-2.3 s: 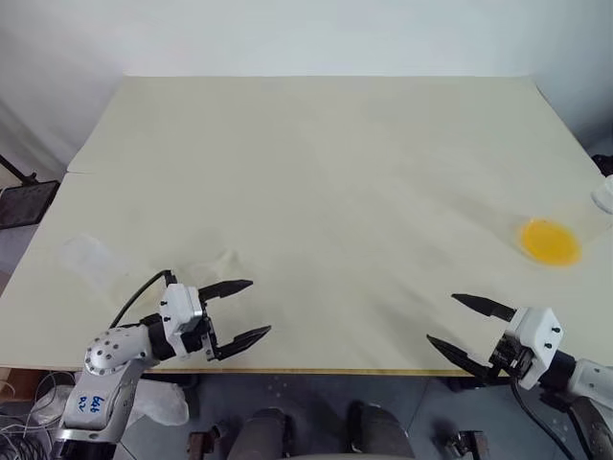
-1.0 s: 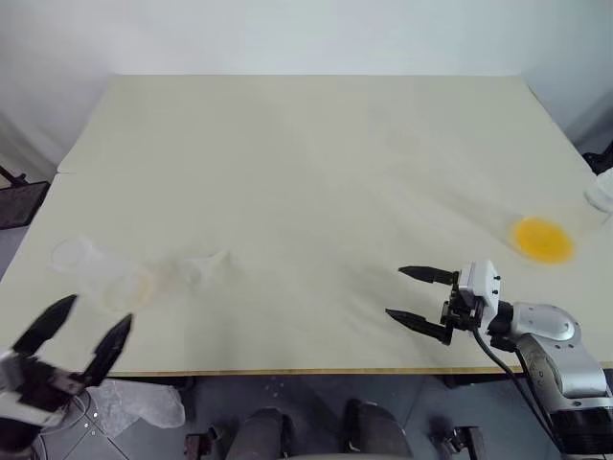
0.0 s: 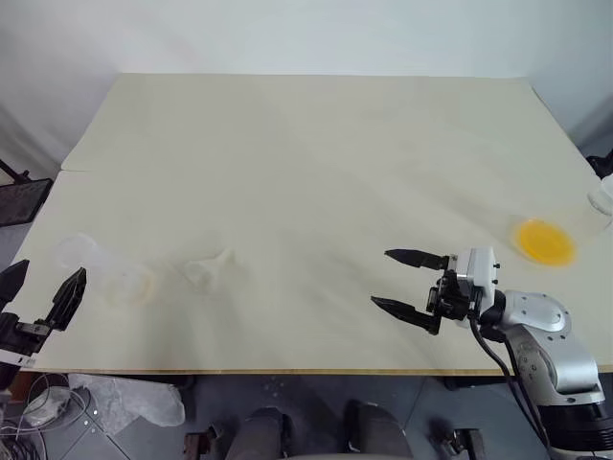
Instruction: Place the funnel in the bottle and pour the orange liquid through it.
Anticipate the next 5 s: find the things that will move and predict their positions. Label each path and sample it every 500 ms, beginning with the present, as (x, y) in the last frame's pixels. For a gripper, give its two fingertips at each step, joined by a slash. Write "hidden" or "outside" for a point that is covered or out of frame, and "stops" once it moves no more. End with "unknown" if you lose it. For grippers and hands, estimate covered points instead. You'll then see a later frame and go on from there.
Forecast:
empty translucent plastic flask: (108, 274) (145, 251) (191, 222) (237, 194) (338, 232) (390, 263) (386, 273) (384, 281) (379, 284) (374, 287) (372, 289)
left gripper: (29, 260)/(84, 268) (94, 228)/(139, 242) (162, 192)/(196, 214) (230, 156)/(254, 185) (347, 193)/(359, 230) (413, 222)/(419, 263) (413, 223)/(416, 269) (412, 222)/(415, 269) (407, 222)/(410, 269) (403, 221)/(406, 269) (387, 214)/(393, 262)
right gripper: (385, 252)/(371, 297) (401, 254)/(384, 298) (419, 258)/(400, 303) (438, 263)/(416, 307) (461, 270)/(430, 312) (475, 277)/(436, 316) (477, 275)/(438, 315) (480, 272)/(440, 312) (479, 269)/(440, 309) (479, 265)/(440, 306) (479, 263)/(441, 305)

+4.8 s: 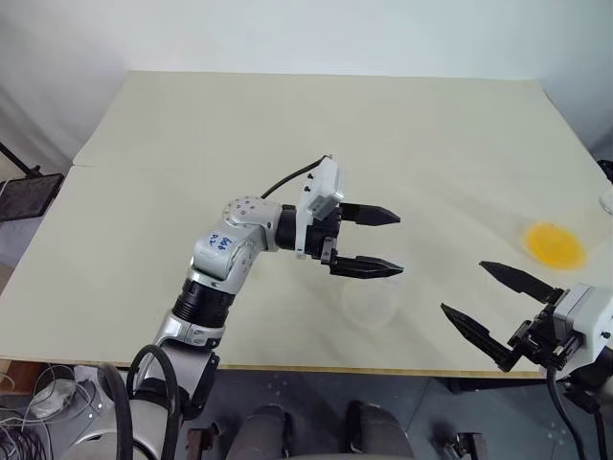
left gripper: (400, 220)/(403, 269) (348, 213)/(360, 257) (283, 213)/(306, 248) (218, 213)/(251, 240) (210, 244)/(238, 274) (203, 200)/(234, 221) (195, 112)/(233, 118) (182, 46)/(221, 40) (170, 154)/(202, 179) (121, 259)/(149, 286) (141, 263)/(169, 291)
right gripper: (479, 263)/(441, 304) (478, 265)/(442, 307) (477, 269)/(444, 310) (476, 272)/(446, 312) (470, 269)/(443, 309) (463, 266)/(438, 306) (456, 263)/(431, 303) (454, 264)/(428, 305) (457, 265)/(430, 306) (454, 276)/(432, 321) (445, 289)/(432, 348)

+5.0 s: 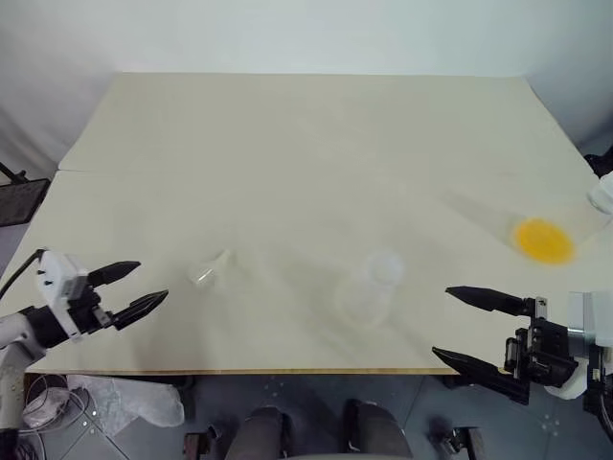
empty translucent plastic flask: (367, 289) (367, 289) (367, 289) (368, 289) (370, 289) (373, 289) (373, 289) (373, 289) (375, 288) (380, 285) (388, 285)
clear plastic funnel: (209, 269) (208, 269) (205, 265) (235, 253) (289, 237) (342, 221) (358, 232) (366, 242) (372, 245) (379, 245) (386, 254)
left gripper: (141, 263)/(169, 291) (183, 246)/(203, 274) (199, 246)/(208, 259) (236, 239)/(239, 244) (290, 221)/(292, 228) (344, 204)/(345, 213) (364, 218)/(364, 227) (374, 231)/(374, 240) (380, 234)/(379, 243) (387, 235)/(384, 243) (397, 233)/(375, 247)
right gripper: (445, 289)/(432, 348) (452, 297)/(435, 356) (462, 302)/(442, 361) (465, 299)/(442, 358) (463, 288)/(437, 347) (462, 278)/(431, 336) (462, 285)/(431, 342) (463, 294)/(432, 349) (461, 297)/(428, 351) (456, 300)/(422, 353) (453, 302)/(418, 352)

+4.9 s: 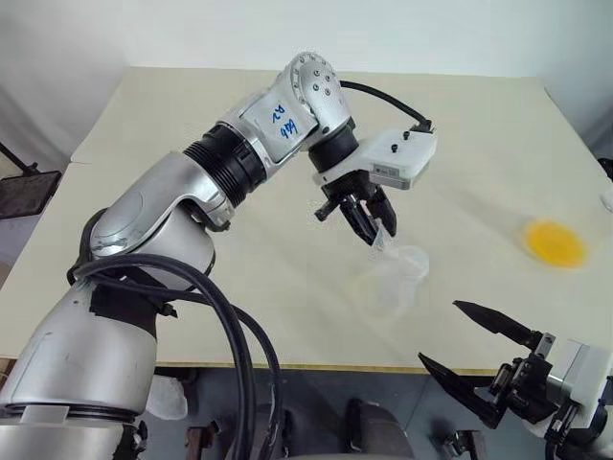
clear plastic funnel: (391, 256) (369, 246) (357, 239) (364, 235) (365, 235) (368, 235) (368, 235) (368, 235) (366, 236) (357, 211) (348, 186)
left gripper: (394, 236)/(373, 245) (410, 223)/(382, 253) (412, 211)/(384, 253) (371, 200)/(358, 241) (349, 221)/(342, 257) (356, 203)/(358, 241) (368, 204)/(374, 241) (369, 209)/(376, 244) (364, 223)/(371, 246) (355, 204)/(359, 218) (347, 185)/(348, 190)
right gripper: (453, 302)/(419, 353) (453, 301)/(418, 351) (455, 302)/(419, 350) (461, 304)/(423, 350) (462, 296)/(424, 343) (470, 316)/(427, 360) (471, 313)/(427, 358) (476, 316)/(431, 360) (482, 321)/(436, 366) (486, 318)/(440, 363) (489, 315)/(443, 359)

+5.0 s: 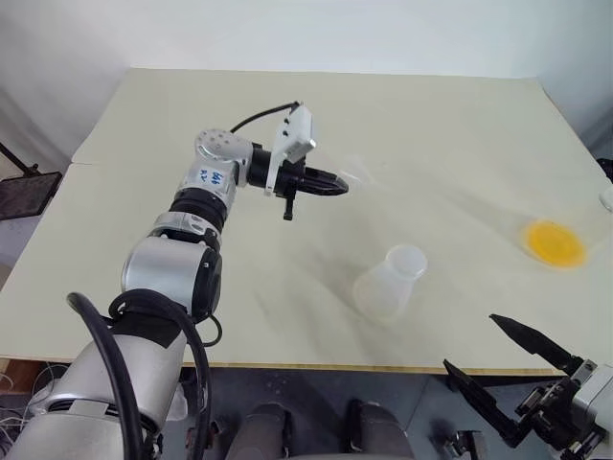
clear plastic funnel: (348, 186) (367, 165) (375, 211) (395, 226) (399, 226) (401, 235) (397, 247) (405, 263) (413, 264) stops
left gripper: (347, 185)/(348, 190) (356, 173)/(355, 179) (361, 213)/(358, 218) (380, 223)/(376, 228) (384, 220)/(381, 225) (386, 225)/(382, 231) (384, 234)/(378, 239) (397, 249)/(380, 255) (429, 229)/(370, 258) (377, 152)/(352, 218) (309, 243)/(300, 290)
right gripper: (489, 315)/(443, 359) (482, 299)/(441, 346) (472, 293)/(431, 337) (466, 289)/(424, 334) (468, 291)/(425, 334) (468, 293)/(425, 336) (468, 290)/(425, 333) (468, 287)/(426, 329) (468, 289)/(427, 332) (511, 297)/(464, 338) (588, 308)/(525, 324)

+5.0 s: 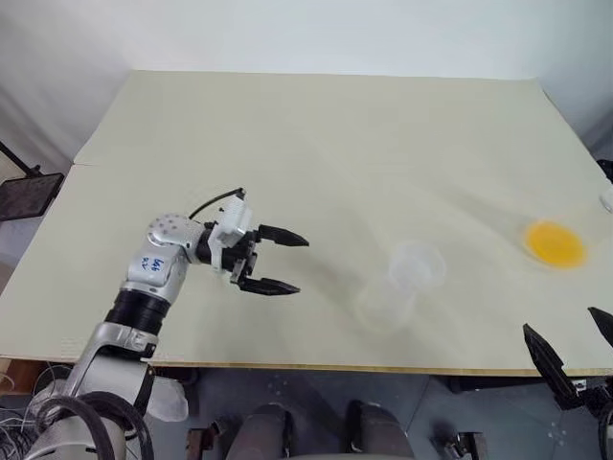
clear flask with orange liquid: (574, 226) (565, 219) (565, 219) (566, 219) (567, 217) (569, 217) (572, 211) (540, 201) (516, 215) (520, 208) (517, 201)
left gripper: (309, 243)/(300, 290) (343, 244)/(339, 296) (342, 254)/(341, 305) (339, 258)/(339, 310) (338, 261)/(338, 314) (337, 261)/(338, 314) (338, 262)/(337, 316) (335, 256)/(332, 307) (335, 249)/(330, 298) (340, 249)/(334, 298) (344, 244)/(339, 294)
right gripper: (588, 308)/(525, 324) (611, 268)/(584, 275) (611, 218)/(585, 224) (611, 192)/(580, 196) (611, 177)/(578, 180) (611, 175)/(582, 177) (611, 169)/(579, 172) (581, 160)/(522, 173) (516, 173)/(466, 210) (476, 185)/(450, 235) (463, 188)/(440, 227)

